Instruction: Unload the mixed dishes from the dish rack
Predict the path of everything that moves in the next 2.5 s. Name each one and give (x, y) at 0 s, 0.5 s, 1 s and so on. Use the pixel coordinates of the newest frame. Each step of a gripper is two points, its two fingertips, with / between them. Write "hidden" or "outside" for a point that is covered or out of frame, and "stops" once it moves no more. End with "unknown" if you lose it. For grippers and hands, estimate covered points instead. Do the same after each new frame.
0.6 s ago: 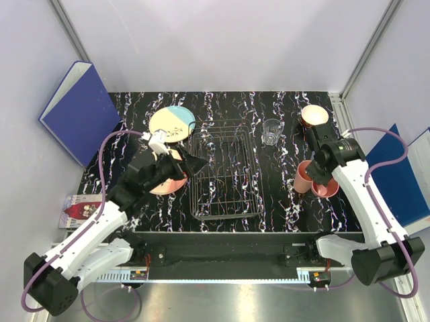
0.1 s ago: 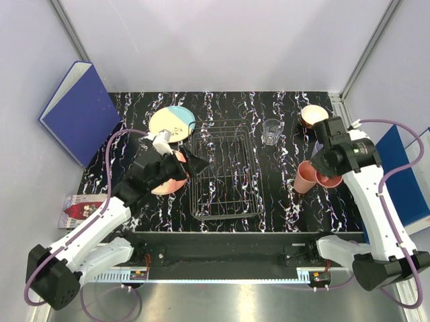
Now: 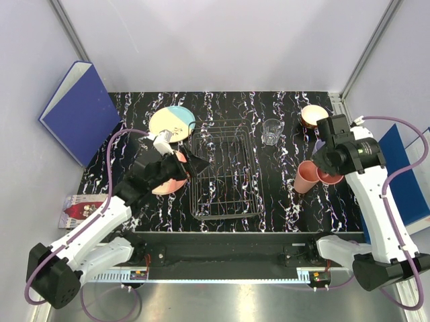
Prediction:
pink plastic cup: (329, 175) (322, 174) (315, 174) (310, 175) stops
robot's left gripper: (193, 166)/(209, 163) (194, 166)/(209, 163) (194, 167)/(209, 163) (194, 167)/(209, 163) (189, 167)/(207, 165) (183, 166)/(205, 167)
robot's right gripper: (319, 164)/(319, 164) (313, 168)/(313, 168) (307, 168)/(307, 168) (304, 161)/(309, 164) (281, 139)/(296, 146) (220, 164)/(240, 158)

